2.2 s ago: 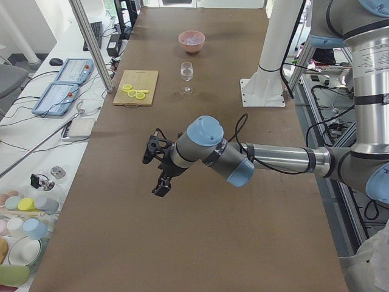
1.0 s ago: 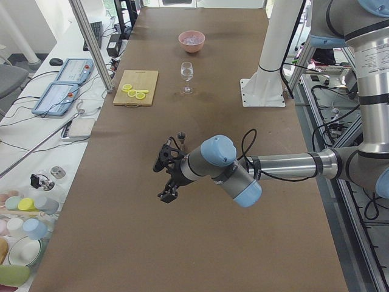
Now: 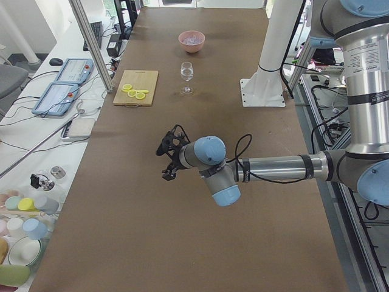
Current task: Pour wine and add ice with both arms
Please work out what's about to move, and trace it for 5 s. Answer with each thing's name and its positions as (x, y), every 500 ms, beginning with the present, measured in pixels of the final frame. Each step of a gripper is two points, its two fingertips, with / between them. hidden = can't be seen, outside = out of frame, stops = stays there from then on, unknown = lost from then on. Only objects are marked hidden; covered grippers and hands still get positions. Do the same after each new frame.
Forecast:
steel jigger: (182, 143) (182, 143) (182, 143) (182, 143) (182, 143) (182, 143) (182, 143) (178, 132) (171, 115) (165, 97) (166, 83)
robot's left gripper: (164, 172)/(175, 153) (172, 166)/(184, 151) (174, 159)/(185, 147) (177, 157)/(188, 146) (178, 154)/(189, 144) (175, 149)/(186, 139) (175, 146)/(184, 139) (181, 142)/(184, 140) (174, 130)/(177, 128) (161, 101)/(165, 100) (158, 81)/(162, 81)
robot's right gripper: (191, 1)/(187, 0) (193, 4)/(189, 3) (194, 6)/(189, 4) (188, 12)/(185, 9) (186, 15)/(183, 12) (186, 16)/(184, 13) (186, 16)/(184, 13) (185, 16)/(183, 13) (184, 16)/(182, 13) (183, 15)/(182, 11) (182, 11)/(183, 8)

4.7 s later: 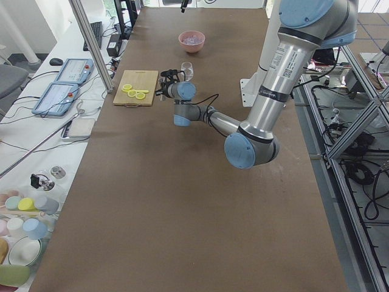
steel jigger: (162, 89) (169, 78) (175, 67) (173, 65) (172, 63) (171, 61) (171, 60) (172, 59) (168, 67) (160, 82) (152, 98)
robot's left gripper: (160, 91)/(163, 90) (161, 77)/(164, 77) (172, 69)/(175, 70) (171, 64)/(174, 66) (168, 61)/(170, 64) (165, 60)/(166, 63) (166, 60)/(168, 63) (167, 59)/(168, 63) (168, 54)/(169, 58) (154, 64)/(155, 68) (144, 91)/(147, 92)

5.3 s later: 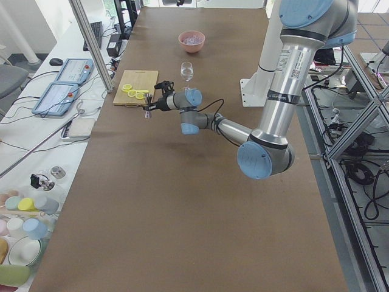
steel jigger: (148, 106) (145, 124) (142, 142) (139, 160) (140, 162) (139, 163) (138, 164) stops
robot's left gripper: (144, 107)/(147, 106) (132, 134)/(134, 131) (135, 157)/(137, 154) (139, 165)/(141, 161) (139, 167)/(141, 163) (140, 168)/(142, 164) (141, 174)/(148, 161) (149, 175)/(157, 160) (145, 176)/(152, 159) (148, 167)/(150, 149) (156, 168)/(158, 149)
robot's right gripper: (178, 7)/(182, 6) (177, 10)/(179, 9) (177, 13)/(179, 12) (177, 16)/(179, 14) (177, 17)/(178, 16) (177, 17)/(178, 16) (177, 17)/(178, 16) (177, 18)/(179, 16) (179, 21)/(180, 18) (187, 27)/(187, 23) (191, 31)/(191, 26)

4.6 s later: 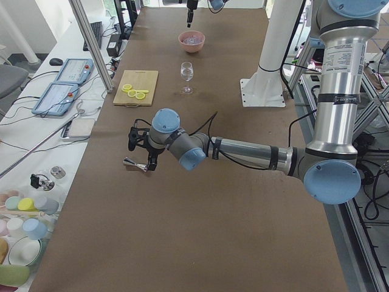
robot's left gripper: (149, 167)/(151, 148) (157, 169)/(159, 149) (163, 173)/(165, 153) stops
robot's right gripper: (188, 28)/(188, 23) (192, 32)/(192, 27) (194, 39)/(193, 34) (192, 42)/(191, 37) (192, 43)/(192, 39) (192, 42)/(192, 41) (187, 37)/(187, 36) (185, 46)/(185, 45) (185, 56)/(186, 55) (184, 58)/(185, 57) (185, 52)/(187, 48)

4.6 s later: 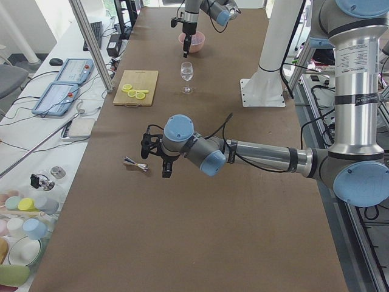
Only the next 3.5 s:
robot's left gripper: (165, 173)/(167, 153) (165, 174)/(167, 153) (162, 177)/(165, 156) (165, 193)/(168, 171) (183, 213)/(183, 190) (190, 215)/(190, 193) (195, 218)/(198, 196) (192, 216)/(195, 195)
robot's right gripper: (184, 59)/(185, 56) (185, 49)/(187, 45) (183, 27)/(182, 22) (183, 10)/(180, 5) (186, 3)/outside (189, 4)/outside stops

